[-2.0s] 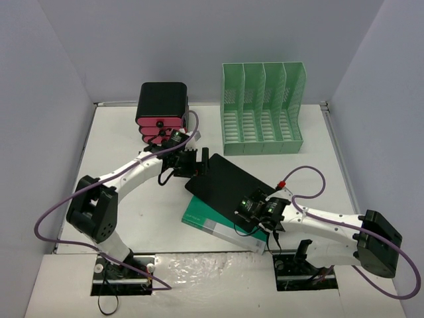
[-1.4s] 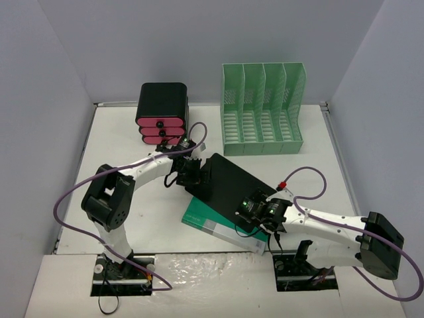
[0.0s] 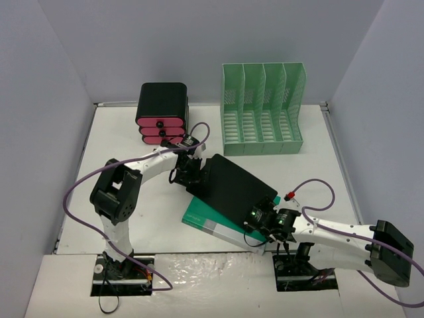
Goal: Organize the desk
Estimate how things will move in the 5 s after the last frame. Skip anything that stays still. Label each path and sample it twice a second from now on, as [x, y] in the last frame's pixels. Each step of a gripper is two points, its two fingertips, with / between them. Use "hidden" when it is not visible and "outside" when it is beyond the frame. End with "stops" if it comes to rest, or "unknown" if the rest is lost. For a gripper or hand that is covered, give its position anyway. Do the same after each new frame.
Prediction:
black clipboard: [232, 191] [231, 190] [230, 190] [229, 189] [229, 188] [228, 187] [220, 178] [216, 172] [219, 164] [218, 157] [224, 146]
robot's left gripper: [190, 187]/[209, 188] [190, 187]/[209, 188] [189, 187]/[207, 189] [188, 188]/[206, 190] [189, 188]/[204, 190] [189, 189]/[203, 190] [188, 189]/[202, 190] [183, 177]/[198, 180] [175, 157]/[196, 160] [165, 154]/[188, 158] [164, 162]/[188, 168]
robot's right gripper: [250, 212]/[265, 228] [248, 204]/[260, 220] [250, 204]/[259, 218] [248, 204]/[257, 217] [247, 204]/[254, 215] [250, 211]/[253, 215] [246, 207]/[249, 211] [231, 184]/[233, 185] [228, 174]/[230, 175] [229, 161]/[231, 161] [232, 146]/[234, 146]

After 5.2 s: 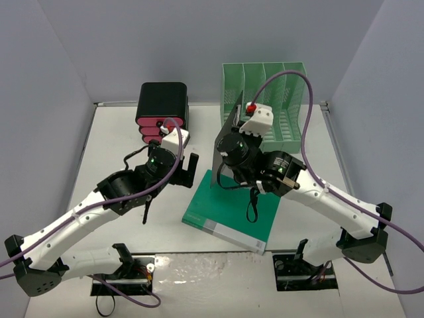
black clipboard: [227, 140] [247, 121] [254, 109] [249, 101] [244, 97] [239, 94] [235, 94] [235, 101] [236, 104] [239, 104] [241, 103]
robot's right gripper: [236, 134]/[238, 135] [258, 106]/[260, 107] [261, 93]/[264, 94] [253, 83]/[256, 83] [249, 78]/[251, 78] [242, 75]/[244, 75] [238, 76]/[240, 76] [237, 88]/[239, 88] [232, 92]/[243, 91] [232, 96]/[254, 95] [250, 84]/[276, 88]

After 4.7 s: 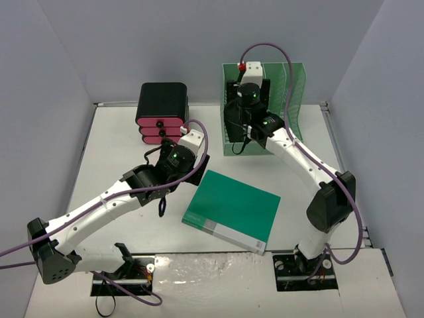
green folder: [233, 211] [233, 211] [233, 211] [233, 211] [233, 211] [233, 211] [233, 211] [227, 208] [217, 201] [217, 198] [218, 197]
robot's left gripper: [174, 158]/[198, 168] [175, 162]/[198, 171] [174, 178]/[196, 185] [178, 196]/[198, 199] [182, 206]/[201, 207] [184, 206]/[203, 206] [184, 206]/[203, 206] [183, 206]/[202, 206] [174, 202]/[194, 202] [175, 201]/[187, 201] [178, 200]/[182, 200]
robot's right gripper: [235, 94]/[258, 93] [259, 105]/[282, 113] [255, 180]/[273, 190] [262, 198]/[279, 212] [263, 211]/[279, 225] [261, 221]/[277, 236] [259, 224]/[274, 239] [250, 217]/[264, 232] [238, 206]/[254, 220] [237, 204]/[254, 217] [238, 203]/[256, 214]

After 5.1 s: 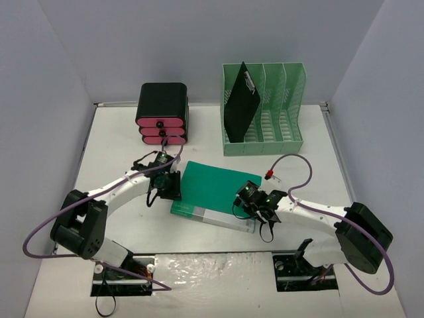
green folder: [218, 197] [221, 194] [227, 193] [231, 191] [230, 190] [229, 186] [229, 183] [228, 181] [228, 180] [227, 176] [225, 170]
robot's left gripper: [178, 199]/[182, 199] [183, 192]/[185, 192] [191, 189]/[192, 189] [194, 181]/[195, 181] [196, 178]/[197, 178] [198, 176]/[199, 175] [199, 172]/[200, 171] [201, 165]/[202, 165] stops
robot's right gripper: [239, 202]/[256, 214] [241, 203]/[259, 214] [249, 205]/[270, 217] [250, 202]/[272, 214] [238, 199]/[261, 211] [218, 194]/[242, 202] [213, 219]/[240, 218] [201, 230]/[226, 227] [196, 211]/[221, 207] [211, 193]/[231, 191] [224, 190]/[228, 189]

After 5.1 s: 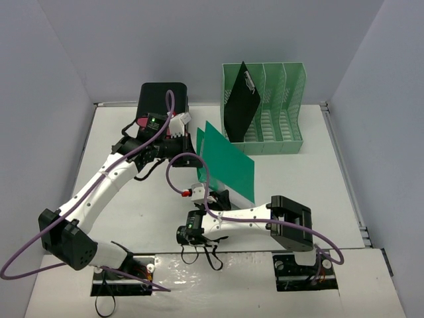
green folder: [225, 170] [224, 169] [224, 168] [217, 164] [228, 174] [248, 150] [262, 135] [261, 141] [261, 149] [263, 159] [260, 164]
robot's left gripper: [202, 166]/[203, 166] [200, 166]/[204, 166] [187, 157]/[205, 159] [148, 140]/[174, 140] [144, 147]/[169, 147] [144, 149]/[170, 148] [147, 150]/[172, 149] [145, 150]/[170, 149] [151, 150]/[175, 149] [171, 151]/[192, 149] [209, 165]/[227, 167]
robot's right gripper: [224, 190]/[228, 189] [224, 190]/[228, 189] [225, 189]/[229, 188] [223, 181]/[227, 181] [236, 161]/[242, 161] [258, 138]/[264, 139] [279, 117]/[284, 120] [277, 118]/[282, 120] [276, 119]/[281, 121] [277, 136]/[282, 138] [276, 144]/[281, 146]

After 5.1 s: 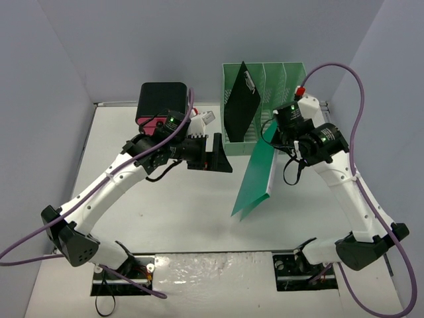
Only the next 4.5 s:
green folder: [259, 164] [260, 150] [258, 146] [255, 139] [256, 137] [255, 136] [251, 137] [244, 145] [236, 156] [231, 164]
robot's left gripper: [214, 169]/[232, 170] [216, 176]/[235, 177] [219, 183]/[236, 193] [222, 188]/[237, 208] [228, 168]/[246, 189] [236, 168]/[241, 174] [235, 166]/[236, 167] [234, 161]/[235, 162] [233, 160]/[234, 161] [230, 159]/[231, 160]
robot's right gripper: [277, 140]/[281, 141] [276, 129]/[280, 131] [274, 122]/[279, 124] [271, 117]/[276, 119] [269, 113]/[273, 115] [268, 114]/[272, 116] [268, 113]/[272, 115] [260, 121]/[271, 126] [255, 131]/[266, 137] [259, 143]/[268, 152]

